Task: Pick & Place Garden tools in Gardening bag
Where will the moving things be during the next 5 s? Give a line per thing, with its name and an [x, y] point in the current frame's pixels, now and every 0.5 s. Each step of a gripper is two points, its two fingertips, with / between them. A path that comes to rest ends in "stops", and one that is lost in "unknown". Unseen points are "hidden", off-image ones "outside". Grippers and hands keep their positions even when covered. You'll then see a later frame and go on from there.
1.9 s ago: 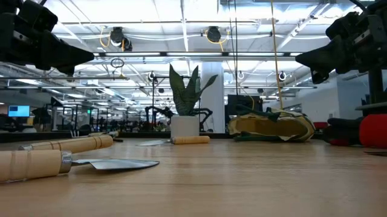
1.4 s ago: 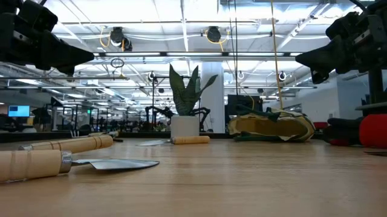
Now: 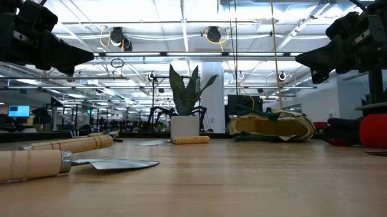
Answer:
robot's left gripper: [93, 56]/[92, 55] [93, 55]/[92, 55] [93, 55]/[92, 55] [93, 55]/[92, 54] [97, 50]/[96, 49] [101, 52]/[100, 51] [104, 56]/[103, 54] stops
robot's right gripper: [298, 66]/[298, 67] [298, 66]/[298, 67] [298, 66]/[298, 67] [298, 66]/[298, 66] [292, 48]/[292, 48] [284, 68]/[284, 69] [280, 73]/[281, 74] [280, 87]/[280, 86] [283, 102]/[283, 100] [285, 108]/[286, 106] [290, 120]/[291, 116]

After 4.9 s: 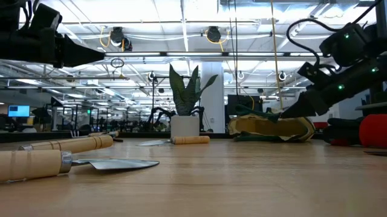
canvas gardening bag with green trim: [272, 125] [272, 126] [273, 126] [274, 126] [275, 126] [275, 125] [273, 124] [271, 123] [262, 119] [257, 115] [251, 108]
robot's right gripper: [289, 118]/[290, 115] [291, 120]/[292, 116] [281, 111]/[283, 106] [285, 117]/[286, 111] [286, 112]/[287, 108] [286, 110]/[287, 110] [285, 109]/[285, 108] [276, 102]/[276, 102] [264, 92]/[264, 92] [262, 89]/[262, 89] [255, 68]/[255, 68]

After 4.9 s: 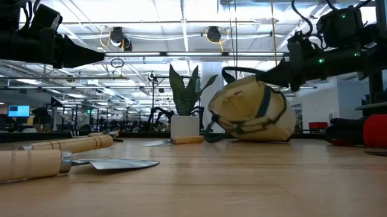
canvas gardening bag with green trim: [252, 108] [249, 105] [252, 102] [256, 99] [242, 98] [236, 96] [237, 94] [237, 93] [235, 90] [233, 89] [230, 89]
robot's left gripper: [104, 57]/[104, 55] [104, 57]/[104, 55] [104, 57]/[104, 55] [104, 47]/[102, 44] [114, 46]/[112, 44] [148, 47]/[146, 49] [172, 64]/[168, 70] [184, 84]/[182, 92] [195, 85]/[193, 96] [202, 78]/[201, 81] [197, 80]/[197, 81]
robot's right gripper: [255, 70]/[255, 70] [255, 60]/[255, 60] [257, 47]/[257, 47] [257, 48]/[257, 48] [243, 48]/[243, 48] [240, 48]/[240, 49] [240, 48]/[240, 48] [240, 44]/[240, 45] [238, 39]/[238, 40] [238, 40]/[238, 40] [238, 46]/[238, 46]

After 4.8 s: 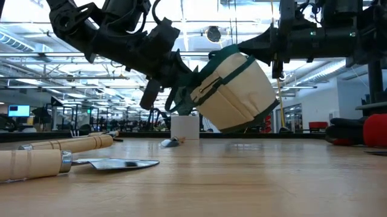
canvas gardening bag with green trim: [231, 90] [227, 87] [223, 85] [222, 88] [222, 94] [222, 100] stops
robot's left gripper: [200, 81]/[200, 82] [197, 74]/[197, 75] [198, 51]/[198, 51] [194, 64]/[194, 64] [195, 62]/[193, 67] [195, 63]/[193, 68] [195, 59]/[194, 64] [182, 42]/[181, 45] [167, 57]/[168, 59] [143, 76]/[143, 77] [131, 89]/[132, 92]
robot's right gripper: [238, 45]/[238, 45] [242, 44]/[242, 44] [248, 49]/[248, 49] [253, 52]/[253, 53] [255, 62]/[255, 62] [255, 62]/[255, 65] [258, 67]/[257, 74] [272, 68]/[269, 76] [276, 59]/[271, 67] stops

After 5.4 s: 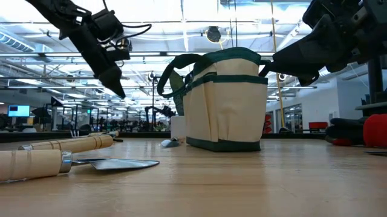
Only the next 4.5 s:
robot's left gripper: [122, 94]/[125, 96] [115, 105]/[118, 107] [108, 118]/[112, 121] [108, 126]/[111, 129] [108, 127]/[112, 128] [106, 136]/[112, 137] [106, 138]/[111, 139] [106, 138]/[111, 139] [108, 139]/[110, 139] [112, 135]/[113, 136]

